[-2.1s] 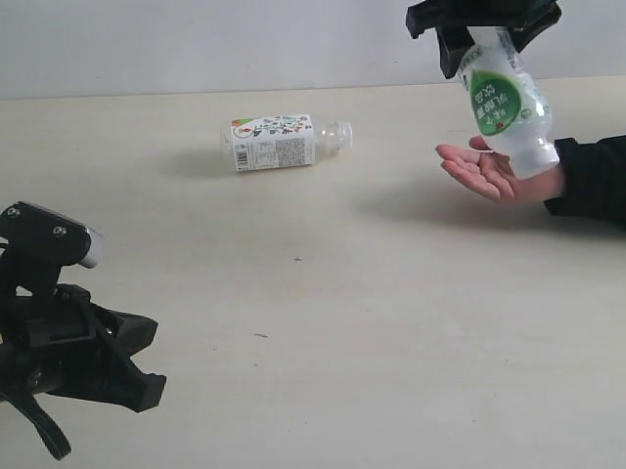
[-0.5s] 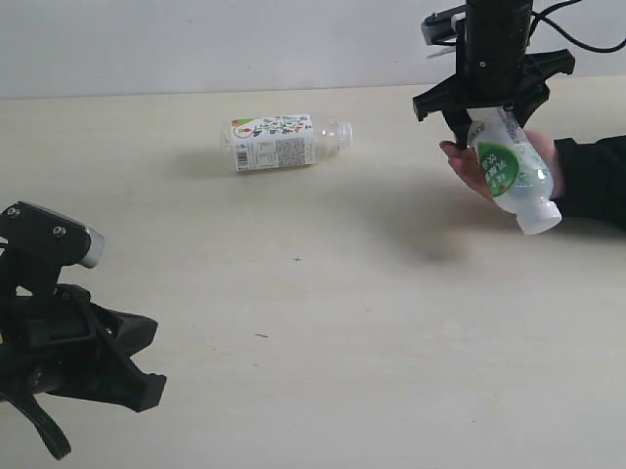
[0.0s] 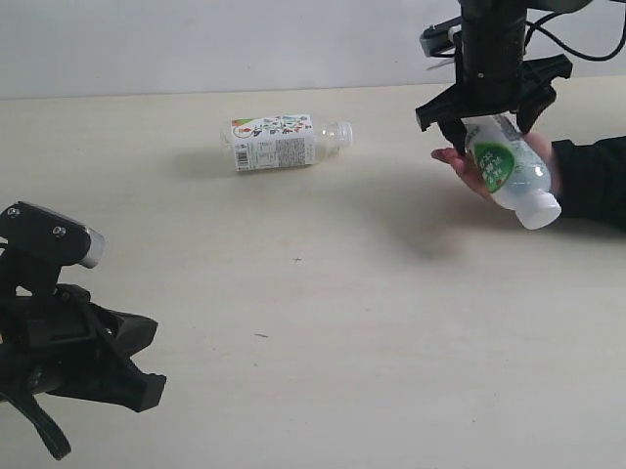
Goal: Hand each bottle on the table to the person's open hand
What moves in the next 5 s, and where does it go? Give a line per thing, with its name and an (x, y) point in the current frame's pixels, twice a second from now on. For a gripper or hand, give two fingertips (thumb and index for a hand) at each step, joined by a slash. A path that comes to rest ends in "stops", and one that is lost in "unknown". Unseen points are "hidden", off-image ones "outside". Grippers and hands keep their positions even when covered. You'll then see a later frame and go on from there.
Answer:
person's hand: (468, 141)/(432, 153) (466, 138)/(435, 152) (467, 140)/(434, 153) outside outside outside outside (479, 148)/(446, 159) (473, 154)/(443, 165) stops
robot's right gripper: (460, 151)/(520, 130) (461, 118)/(525, 97) (462, 91)/(528, 70) (417, 38)/(487, 6) (343, 58)/(403, 22) (331, 48)/(391, 12) (347, 31)/(350, 29) (333, 12)/(334, 12) (301, 47)/(301, 46) (311, 124)/(306, 83) (317, 126)/(313, 83)

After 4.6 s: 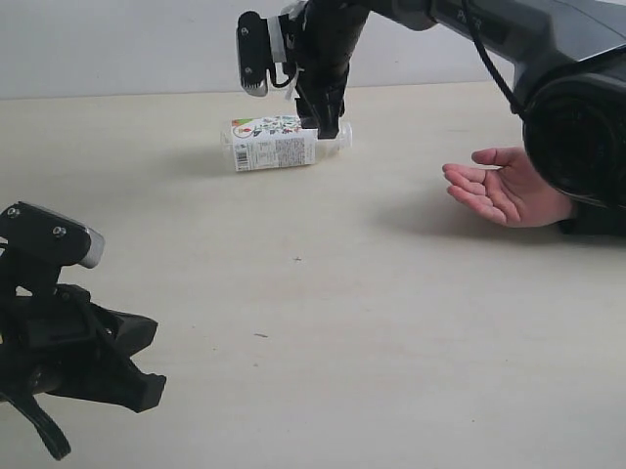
clear bottle with white patterned label: (284, 142) (284, 142) (284, 142) (284, 142) (284, 142) (284, 141) (284, 141) (285, 128) (301, 100) (355, 52) (432, 15)
person's hand: (472, 156)/(443, 167) (472, 157)/(443, 167) (472, 157)/(444, 168) (472, 157)/(444, 168) (477, 148)/(448, 158) (479, 145)/(449, 154) (478, 146)/(448, 156) (477, 148)/(447, 160) (476, 150)/(444, 165) stops
robot's right gripper: (311, 124)/(306, 82) (321, 124)/(317, 80) (300, 142)/(298, 101) (314, 124)/(311, 76) (315, 139)/(306, 84) (308, 152)/(297, 98) (308, 165)/(298, 117) (309, 161)/(301, 118) (316, 124)/(312, 79) (357, 72)/(374, 27) (431, 34)/(475, 6)

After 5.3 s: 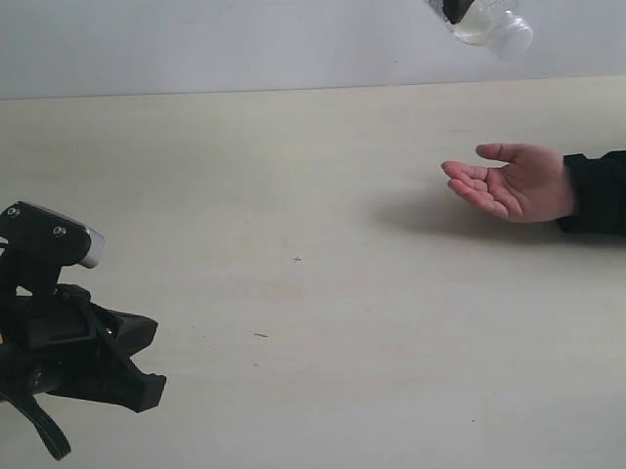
clear bottle with white patterned label: (471, 5) (563, 27) (530, 101) (514, 151) (546, 138) (590, 112) (616, 96) hidden hidden hidden hidden
person's hand: (477, 149)/(442, 165) (479, 149)/(444, 163) (480, 146)/(447, 158) (480, 146)/(449, 157) (511, 123)/(497, 134) (550, 96)/(557, 107) (573, 79)/(593, 90) outside outside outside outside
robot's right gripper: (454, 18)/outside (550, 42)/outside (505, 122)/(573, 109) (491, 174)/(551, 159) (475, 179)/(562, 156) (493, 43)/(567, 25) outside outside outside outside outside

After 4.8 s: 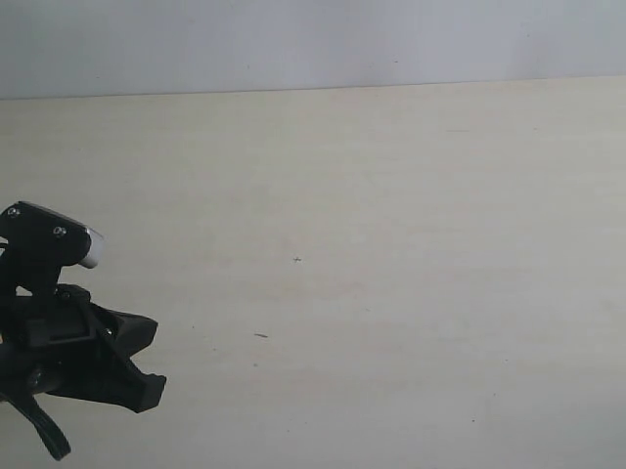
robot's left gripper: (159, 335)/(160, 336) (159, 335)/(160, 336) (159, 335)/(160, 336) (159, 335)/(160, 336) (159, 335)/(160, 335) outside outside outside outside outside outside

